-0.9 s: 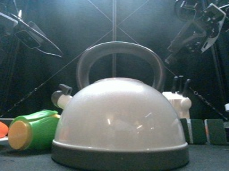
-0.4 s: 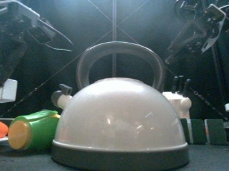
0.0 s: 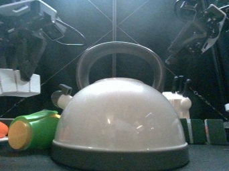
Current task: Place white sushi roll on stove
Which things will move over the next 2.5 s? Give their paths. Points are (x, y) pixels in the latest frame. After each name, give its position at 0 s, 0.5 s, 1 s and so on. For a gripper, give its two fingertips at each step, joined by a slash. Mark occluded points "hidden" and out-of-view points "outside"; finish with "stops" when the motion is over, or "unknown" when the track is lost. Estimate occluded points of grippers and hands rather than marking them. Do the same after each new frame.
white sushi roll: (15, 83) (15, 95) (19, 101) (20, 105) (22, 109) (23, 111)
left gripper: (26, 81)/(13, 81) (29, 93)/(16, 91) (33, 98)/(18, 97) (35, 101)/(18, 100) (36, 102)/(20, 101) (45, 98)/(31, 100)

